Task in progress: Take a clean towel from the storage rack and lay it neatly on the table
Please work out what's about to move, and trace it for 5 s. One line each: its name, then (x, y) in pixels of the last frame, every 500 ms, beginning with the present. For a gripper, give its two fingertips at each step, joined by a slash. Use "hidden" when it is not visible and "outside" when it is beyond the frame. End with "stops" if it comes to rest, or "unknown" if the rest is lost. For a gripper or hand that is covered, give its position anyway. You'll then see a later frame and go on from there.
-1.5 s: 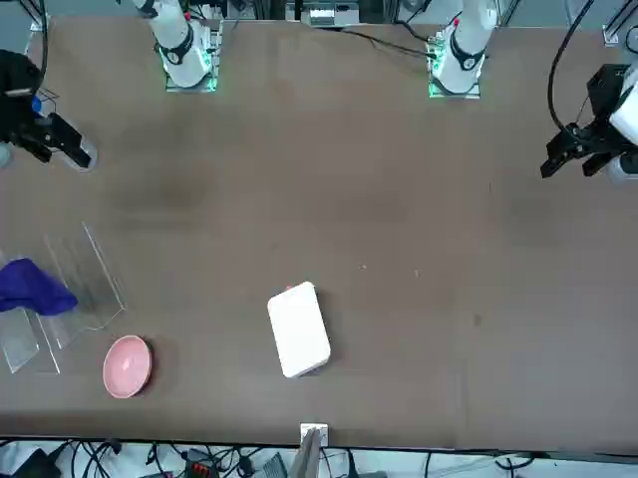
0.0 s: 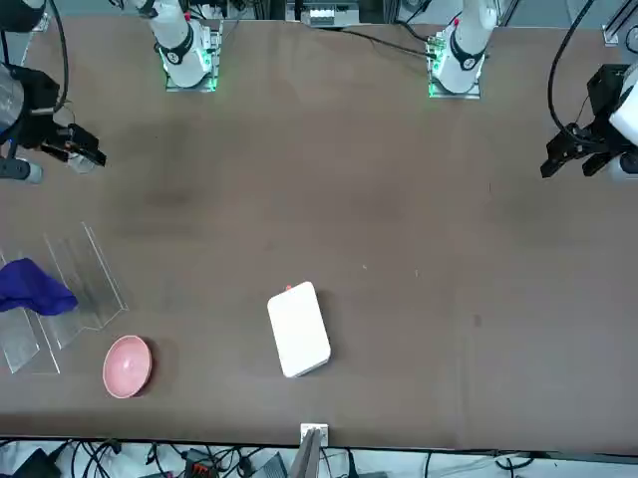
purple towel: (30, 288) (30, 288) (30, 288) (30, 288) (30, 288) (30, 288) (30, 288) (30, 288) (40, 281) (81, 255) (123, 230)
left gripper: (104, 164)/(66, 160) (84, 186)/(59, 190) (65, 208)/(52, 219) (46, 229)/(43, 246) (30, 248)/(25, 268) (14, 267)/(8, 289) (11, 270)/(6, 288) (9, 274)/(7, 284) (18, 269)/(17, 275) (59, 243)/(58, 249) (101, 217)/(100, 223)

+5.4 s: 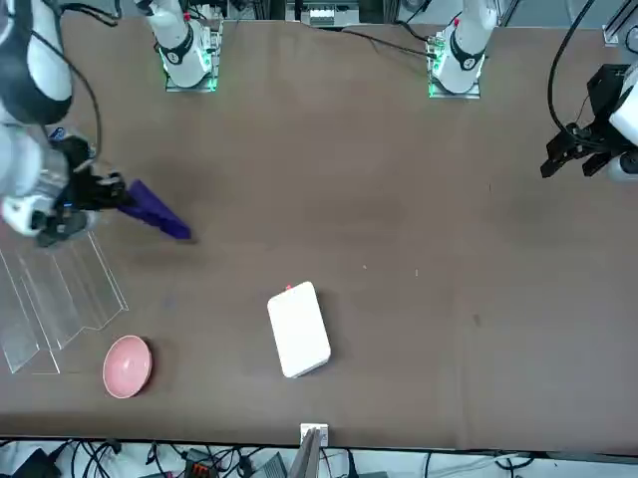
purple towel: (154, 210) (194, 217) (194, 235) (179, 243) (173, 246) stops
left gripper: (132, 197)/(131, 203) (181, 192)/(179, 197) (170, 221)/(169, 226) (145, 238)/(143, 242) (140, 247)/(138, 251) (142, 252)/(140, 256) stops

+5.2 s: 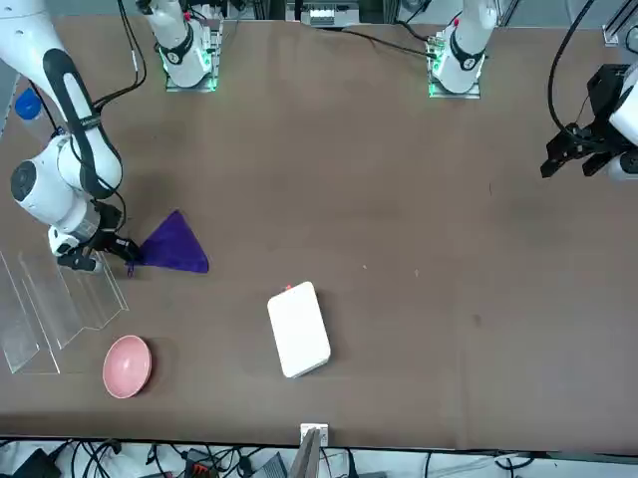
purple towel: (173, 247) (172, 248) (171, 248) (170, 249) (169, 249) (170, 248) (172, 244) (177, 239) (181, 235) (183, 232) (184, 230)
left gripper: (141, 256)/(138, 260) (138, 257)/(135, 262) (136, 257)/(132, 265) (134, 258)/(129, 267) (154, 238)/(149, 246) (176, 208)/(173, 216) (191, 192)/(188, 197) (203, 183)/(201, 188) (213, 178)/(210, 183) (217, 174)/(214, 181) (213, 189)/(211, 199)

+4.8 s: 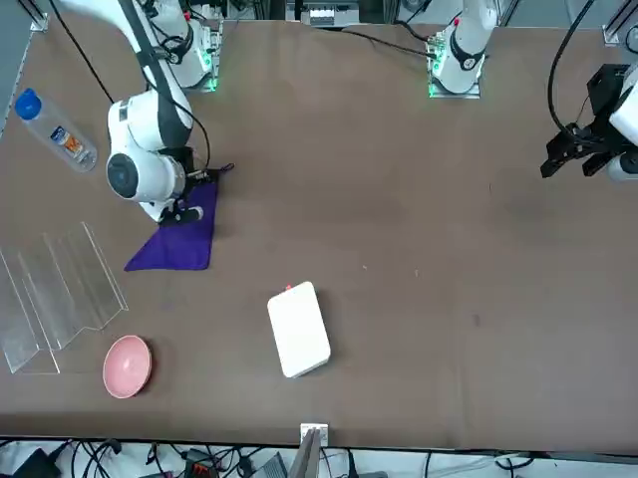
left gripper: (219, 172)/(216, 180) (207, 207)/(205, 217) (207, 248)/(202, 258) (223, 269)/(216, 280) (223, 275)/(216, 285) (220, 273)/(214, 282) stops

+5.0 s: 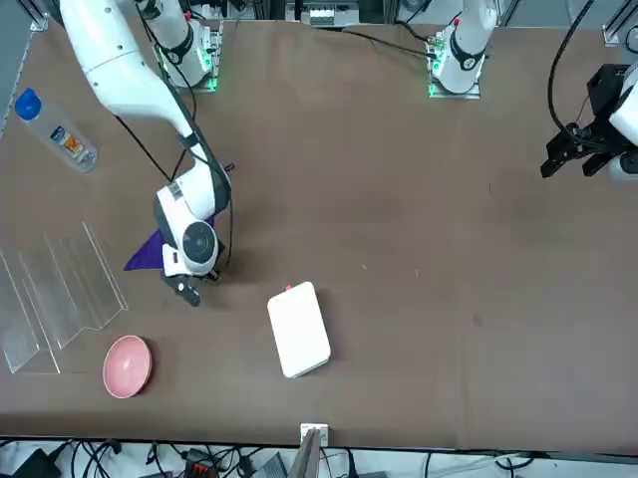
purple towel: (184, 230) (183, 229) (183, 229) (183, 229) (183, 229) (183, 229) (183, 229) (182, 228) (180, 226) (178, 223) (172, 213)
left gripper: (219, 273)/(214, 280) (213, 270)/(207, 279) (213, 270)/(207, 279) (213, 270)/(208, 279) (212, 272)/(208, 278) (210, 273)/(208, 278) (207, 273)/(204, 277) (198, 258)/(195, 262) (183, 228)/(179, 232) (168, 199)/(164, 202) (154, 169)/(150, 171)

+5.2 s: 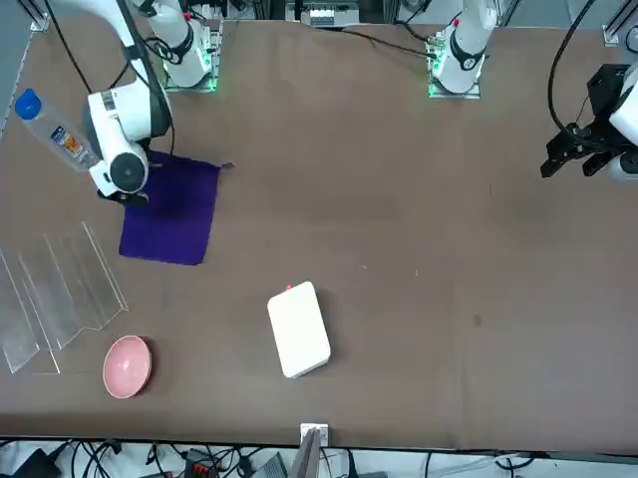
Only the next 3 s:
left gripper: (147, 154)/(143, 156) (154, 158)/(146, 159) (157, 167)/(145, 161) (145, 177)/(127, 166) (123, 185)/(98, 178) (102, 192)/(68, 190) (91, 196)/(54, 196)

